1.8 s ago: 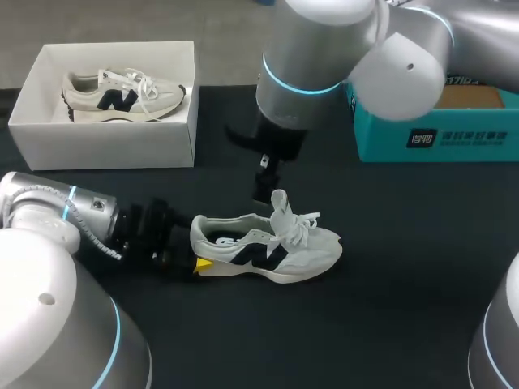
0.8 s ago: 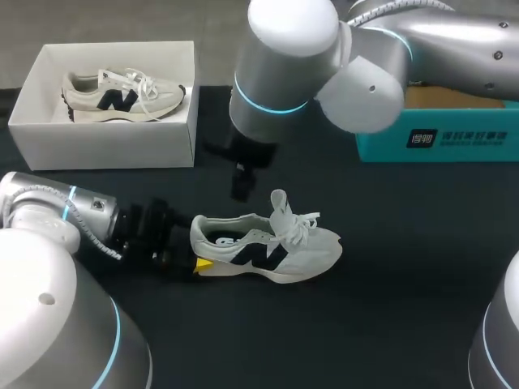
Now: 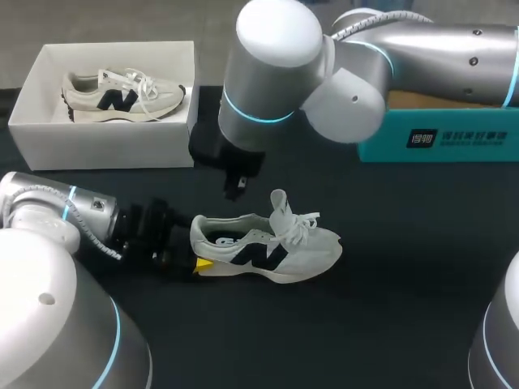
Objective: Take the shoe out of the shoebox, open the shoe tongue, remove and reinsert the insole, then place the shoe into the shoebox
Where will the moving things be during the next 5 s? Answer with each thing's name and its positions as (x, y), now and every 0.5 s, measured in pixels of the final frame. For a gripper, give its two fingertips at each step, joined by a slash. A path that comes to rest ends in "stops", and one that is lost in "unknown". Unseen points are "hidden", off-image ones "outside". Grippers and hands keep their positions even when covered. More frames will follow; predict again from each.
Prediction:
robot's right gripper: (229, 194)/(229, 194) (226, 223)/(226, 223) (226, 226)/(226, 226) (240, 233)/(240, 233) (245, 241)/(245, 241) (249, 238)/(249, 238) (247, 241)/(249, 234) (246, 249)/(249, 237) (247, 245)/(247, 244) (246, 241)/(246, 240) (249, 231)/(250, 230)

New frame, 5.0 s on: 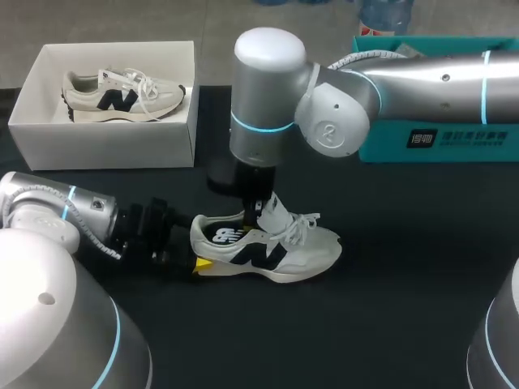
black insole: (263, 246) (263, 244) (263, 242) (262, 241) (262, 243) (261, 241) (258, 230) (246, 213) (231, 198) (223, 193) (216, 180)
robot's right gripper: (249, 231)/(250, 230) (252, 231)/(253, 231) (255, 228)/(255, 227) (249, 225)/(249, 224) (247, 234)/(249, 226) (247, 230)/(247, 230) (251, 211)/(251, 210) (239, 183)/(239, 183) (226, 169)/(226, 169) (211, 166)/(211, 166) (208, 159)/(208, 159)

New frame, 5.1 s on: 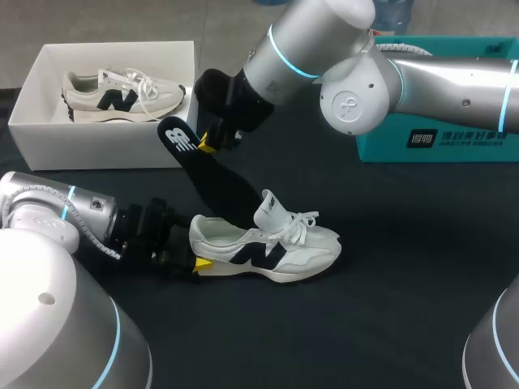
black insole: (215, 177) (203, 135) (207, 118) (213, 106) (236, 102) (260, 105) (272, 105) (301, 115) (323, 130) (319, 156) (320, 156)
robot's right gripper: (202, 148)/(202, 148) (202, 110)/(202, 110) (210, 93)/(210, 93) (220, 82)/(220, 82) (242, 63)/(243, 63) (268, 72)/(268, 72) (282, 73)/(282, 73) (307, 79)/(307, 79) (334, 92)/(334, 92) (332, 119)/(332, 119) (333, 121)/(333, 121)

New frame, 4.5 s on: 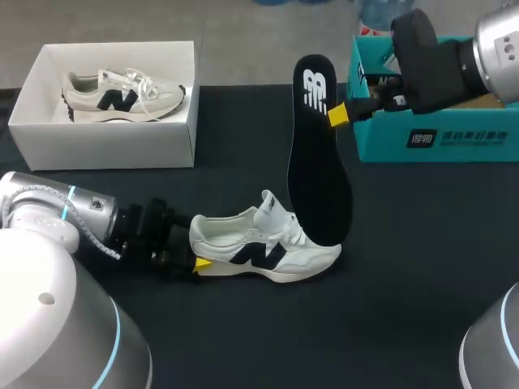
robot's left gripper: (214, 235)/(212, 264) (214, 235)/(212, 264) (214, 235)/(212, 264) (214, 234)/(211, 268) (210, 230)/(207, 264) (206, 226)/(204, 260) (196, 220)/(193, 255) (200, 208)/(197, 244) (201, 209)/(199, 245) (205, 204)/(204, 241) (212, 204)/(210, 240)

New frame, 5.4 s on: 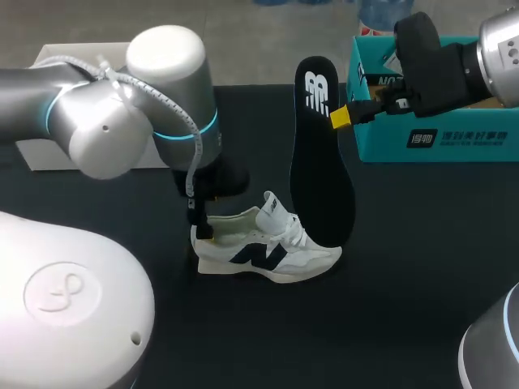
white sneaker: (268, 246) (268, 246) (268, 246) (268, 246) (268, 246) (267, 244) (263, 239) (253, 233) (242, 227) (249, 225) (255, 225)
robot's left gripper: (210, 202)/(208, 238) (211, 202)/(209, 238) (222, 197)/(218, 232) (246, 193)/(244, 226) (259, 202)/(256, 227) (256, 216)/(256, 218) (254, 216)/(254, 218) (244, 204)/(243, 205) (241, 203)/(239, 203) (248, 201)/(246, 201) (258, 200)/(255, 200)

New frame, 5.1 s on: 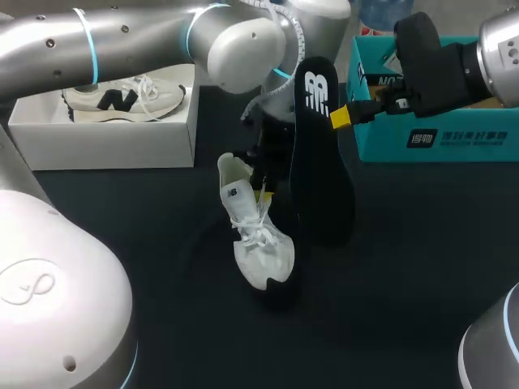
white sneaker: (256, 225) (261, 229) (261, 233) stops
black insole: (321, 157) (321, 157) (321, 157) (321, 157) (321, 157) (321, 157) (321, 157) (325, 142) (335, 134) (338, 125) (345, 121)
robot's left gripper: (259, 201)/(257, 201) (266, 209)/(264, 208) (269, 218)/(267, 217) (282, 214)/(262, 208) (293, 179)/(251, 178) (282, 171)/(239, 175) (280, 171)/(237, 178) (295, 140)/(254, 160) (281, 115)/(248, 146) (281, 94)/(261, 131) (289, 93)/(278, 130)
robot's right gripper: (333, 122)/(334, 122) (333, 122)/(334, 122) (333, 122)/(334, 122) (333, 122)/(334, 122) (333, 122)/(334, 122) (333, 122)/(334, 122) (333, 122)/(334, 122) (346, 102)/(346, 102) (363, 92)/(363, 92) (366, 86)/(366, 86) (368, 82)/(368, 82)

